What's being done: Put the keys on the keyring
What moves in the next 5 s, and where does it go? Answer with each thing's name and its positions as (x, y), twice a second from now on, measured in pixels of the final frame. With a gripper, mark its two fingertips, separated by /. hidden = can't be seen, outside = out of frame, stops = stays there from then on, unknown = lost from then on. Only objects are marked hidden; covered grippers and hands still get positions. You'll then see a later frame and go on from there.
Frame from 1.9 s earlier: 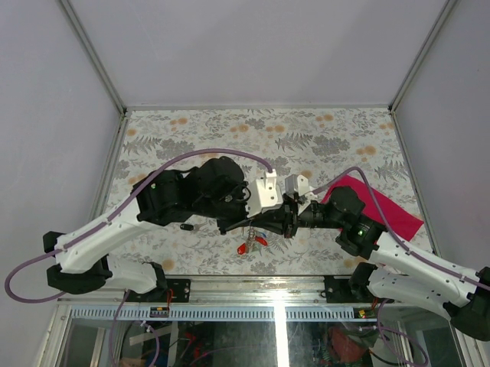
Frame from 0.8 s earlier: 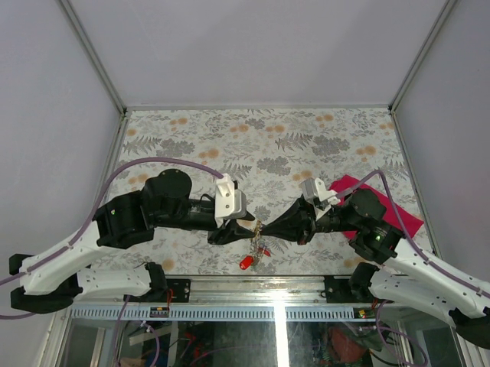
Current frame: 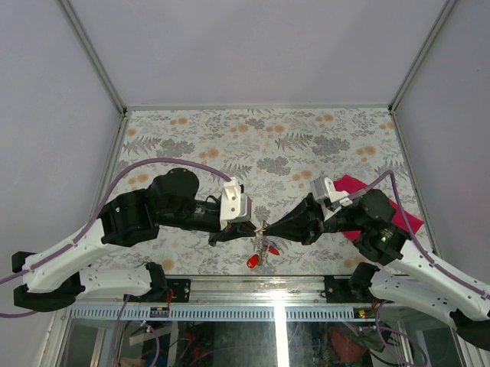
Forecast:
metal keyring with coloured key tags: (262, 243) (263, 241) (266, 230) (264, 225) (265, 229) (265, 231) (263, 230) (261, 229) (254, 235) stops
robot's left gripper: (257, 231)/(257, 234) (257, 230)/(257, 230) (261, 221)/(261, 221) (262, 214)/(263, 221) (259, 209)/(261, 221) (268, 216)/(268, 221) (269, 219)/(269, 220) (261, 218)/(261, 219) (250, 220)/(250, 220) stops
robot's right gripper: (264, 231)/(264, 231) (265, 226)/(265, 226) (267, 211)/(267, 211) (269, 207)/(269, 207) (268, 211)/(268, 211) (268, 213)/(268, 213) (271, 217)/(271, 211) (282, 215)/(285, 203) (270, 226)/(272, 215) (258, 224)/(259, 214) (255, 224)/(256, 216)

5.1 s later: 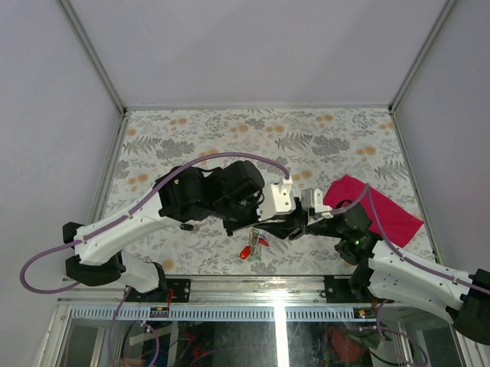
metal keyring with coloured key tags: (253, 239) (252, 240) (257, 241) (260, 242) (261, 242) (262, 241) (264, 240) (266, 236) (268, 228) (272, 220) (273, 222)
robot's left gripper: (249, 223)/(249, 224) (249, 223)/(249, 224) (245, 220)/(247, 227) (253, 220)/(254, 228) (259, 226)/(259, 231) (260, 229)/(260, 230) (260, 229)/(260, 229) (262, 224)/(262, 224) (265, 219)/(265, 219) (267, 216)/(268, 220) (259, 206)/(260, 215)
robot's right gripper: (254, 224)/(255, 216) (253, 222)/(253, 222) (258, 226)/(258, 226) (262, 227)/(262, 227) (263, 228)/(263, 228) (264, 228)/(264, 228) (266, 226)/(266, 226) (268, 219)/(268, 219) (271, 210)/(271, 210) (276, 203)/(276, 203) (276, 204)/(276, 204)

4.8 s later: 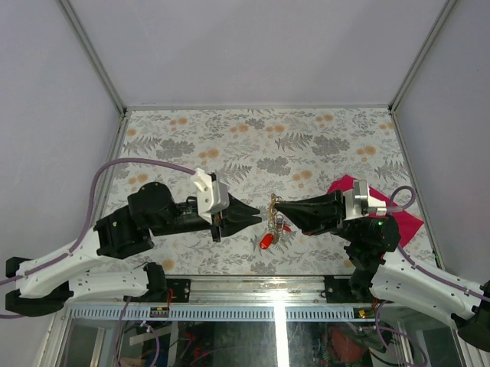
metal keyring with coloured key tags: (274, 219) (271, 224) (271, 228) (270, 230) (267, 234) (263, 236) (259, 239) (259, 239) (262, 234) (268, 222) (270, 213)
robot's left gripper: (262, 213)/(263, 218) (266, 207)/(268, 216) (273, 214)/(274, 218) (274, 218)/(274, 219) (266, 223)/(266, 223) (257, 223)/(257, 223) (258, 223)/(258, 223) (256, 220)/(257, 224) (252, 217)/(254, 224) (255, 210)/(259, 222) (262, 198)/(272, 214)
robot's right gripper: (277, 203)/(277, 203) (274, 209)/(274, 209) (275, 212)/(275, 212) (276, 215)/(276, 211) (275, 224)/(276, 213) (268, 228)/(269, 217) (261, 225)/(261, 220) (261, 224)/(261, 224) (266, 223)/(266, 223) (272, 211)/(272, 211) (273, 194)/(273, 194)

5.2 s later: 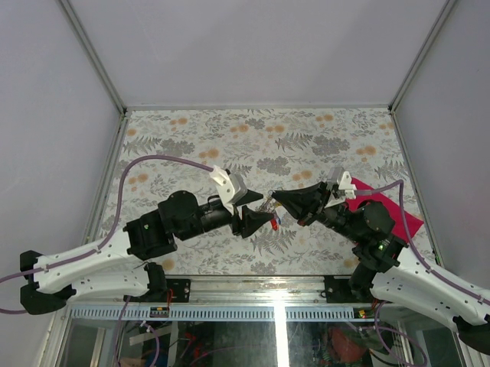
metal keyring with coloured key tags: (269, 209) (272, 205) (276, 207) (279, 210) (279, 214) (279, 216) (279, 218) stops
robot's left gripper: (265, 198)/(274, 214) (270, 207)/(276, 221) (275, 208)/(278, 216) (276, 208)/(278, 212) (274, 215)/(276, 219) (273, 217)/(275, 220) (275, 220)/(277, 223) stops
robot's right gripper: (274, 192)/(274, 192) (277, 190)/(277, 190) (277, 190)/(277, 190) (278, 190)/(278, 190) (297, 183)/(302, 176) (290, 211)/(293, 202) (283, 219)/(284, 211) (279, 217)/(279, 209) (278, 219)/(278, 211) (279, 219)/(279, 211) (278, 222)/(277, 215)

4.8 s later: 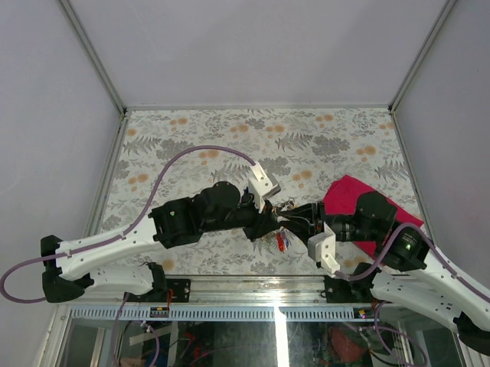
metal keyring with coloured key tags: (282, 219) (281, 221) (282, 222) (282, 222) (282, 222) (281, 223) (278, 222) (283, 219) (284, 221) (281, 229) (279, 236)
robot's left gripper: (279, 222)/(280, 225) (279, 223)/(281, 226) (279, 224)/(281, 226) (279, 224)/(281, 226) (279, 224)/(281, 227) (280, 222)/(282, 225) (278, 218)/(282, 227) (271, 222)/(272, 225) (274, 231)/(274, 234) (275, 227)/(276, 231) (275, 225)/(276, 229)
robot's right gripper: (279, 222)/(278, 214) (279, 220)/(279, 212) (281, 216)/(280, 211) (282, 213)/(282, 213) (281, 210)/(281, 210) (281, 208)/(281, 208) (281, 209)/(281, 209) (285, 208)/(285, 208) (285, 210)/(285, 210) (284, 219)/(284, 219) (281, 222)/(281, 222)

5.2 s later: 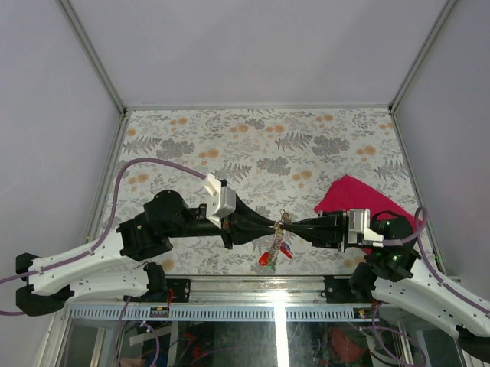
metal keyring with coloured key tags: (279, 239) (277, 233) (279, 233) (279, 238) (278, 236) (275, 235) (268, 235) (264, 233) (259, 237) (259, 239) (258, 242)
robot's left gripper: (276, 225)/(276, 229) (277, 225)/(278, 230) (276, 225)/(277, 229) (276, 222)/(277, 230) (278, 226)/(278, 231) (278, 229)/(278, 229) (271, 222)/(271, 222) (263, 217)/(263, 218) (257, 219)/(257, 220) stops
robot's right gripper: (281, 224)/(281, 224) (280, 224)/(280, 224) (281, 225)/(281, 225) (280, 227)/(280, 227) (279, 227)/(279, 227) (279, 228)/(279, 228) (290, 224)/(291, 214) (280, 227)/(281, 217) (268, 226)/(270, 215) (262, 226)/(263, 215) (259, 227)/(260, 220)

